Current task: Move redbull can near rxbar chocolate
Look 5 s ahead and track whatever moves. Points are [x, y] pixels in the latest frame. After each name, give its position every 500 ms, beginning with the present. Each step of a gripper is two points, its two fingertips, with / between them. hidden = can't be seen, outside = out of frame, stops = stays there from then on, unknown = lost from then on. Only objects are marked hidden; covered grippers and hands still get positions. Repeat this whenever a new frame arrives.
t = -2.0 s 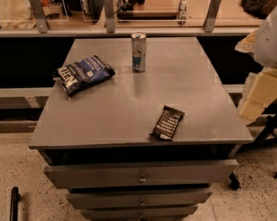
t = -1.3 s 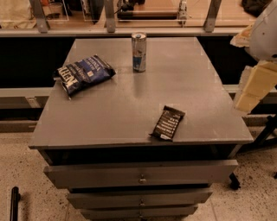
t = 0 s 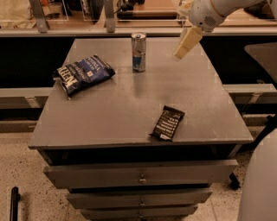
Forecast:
robot gripper: [175, 59]/[174, 7] [169, 55]/[173, 5] [159, 46]/[174, 2] [143, 40]/[162, 3] [132, 42]/[152, 9] [123, 47]/[142, 17] [121, 51]/[141, 25] [123, 53]/[144, 29] [124, 51]/[141, 31] [123, 47]/[135, 33] [123, 43]/[129, 34]

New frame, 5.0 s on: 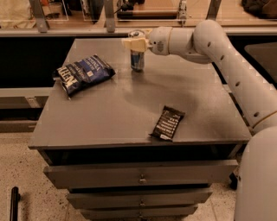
silver and blue Red Bull can: [137, 50] [140, 44] [150, 47] [161, 54] [172, 63] [171, 65] [167, 67] [164, 69] [163, 70] [168, 73] [172, 80]
robot gripper: [123, 43]/[129, 34] [125, 36]/[132, 26] [134, 38]/[141, 27] [144, 45]/[152, 33] [154, 54]/[164, 41] [152, 56]/[162, 43] [151, 59]/[160, 47] [150, 62]/[158, 50] [149, 63]/[157, 51] [151, 68]/[160, 53] [150, 80]/[167, 48]

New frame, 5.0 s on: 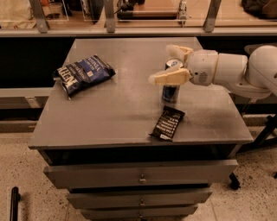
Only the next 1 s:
robot gripper: [150, 80]/[167, 48] [159, 85]/[178, 44] [175, 84]/[193, 38]

